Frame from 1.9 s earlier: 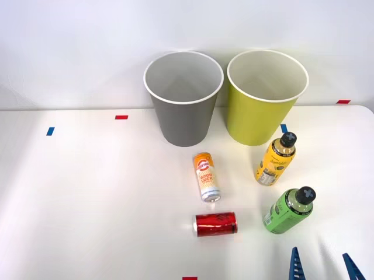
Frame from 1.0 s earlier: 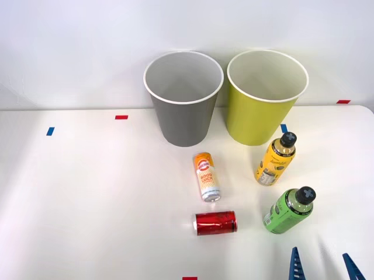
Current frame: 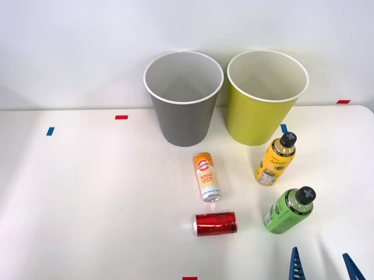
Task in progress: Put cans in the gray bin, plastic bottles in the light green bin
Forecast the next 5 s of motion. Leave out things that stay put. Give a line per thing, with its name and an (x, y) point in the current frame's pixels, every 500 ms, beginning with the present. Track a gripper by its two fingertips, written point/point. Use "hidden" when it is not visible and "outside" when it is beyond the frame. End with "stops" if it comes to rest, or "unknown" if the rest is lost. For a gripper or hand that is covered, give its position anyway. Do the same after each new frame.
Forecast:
green plastic bottle: (289, 210) (289, 210) (289, 210) (289, 210) (289, 210) (289, 210) (289, 210) (289, 209) (294, 209) (292, 188) (287, 137)
robot's right gripper: (297, 251)/(344, 256) (295, 253)/(340, 259) (286, 245)/(331, 241) (278, 218)/(319, 209) (266, 209)/(306, 199) (265, 201)/(306, 194) (264, 195)/(305, 188) (275, 193)/(292, 190) (284, 195)/(293, 194) (282, 177)/(291, 176) (276, 120)/(285, 119)

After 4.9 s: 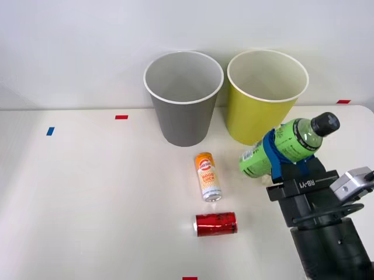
green plastic bottle: (287, 145) (288, 86) (284, 43) (275, 30) (269, 51) (263, 71) (258, 85) (253, 91) (248, 96) (245, 97) (244, 96)
robot's right gripper: (276, 127)/(285, 126) (274, 75)/(283, 75) (271, 24)/(280, 25) (271, 9)/(279, 10) (280, 13)/(288, 13) (266, 12)/(300, 15) (262, 12)/(299, 15) (282, 18)/(320, 23) (306, 70)/(347, 73) (308, 122)/(351, 123) (310, 159)/(355, 159)

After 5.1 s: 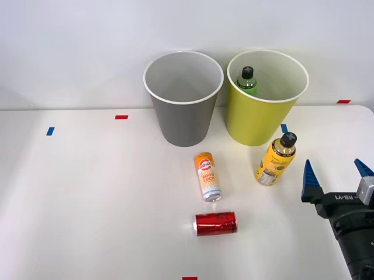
robot's right gripper: (310, 163)/(355, 163) (311, 185)/(356, 188) (306, 203)/(350, 212) (301, 219)/(349, 226) (297, 234)/(342, 245) (284, 239)/(327, 247) (278, 244)/(323, 250) (282, 247)/(329, 252) stops

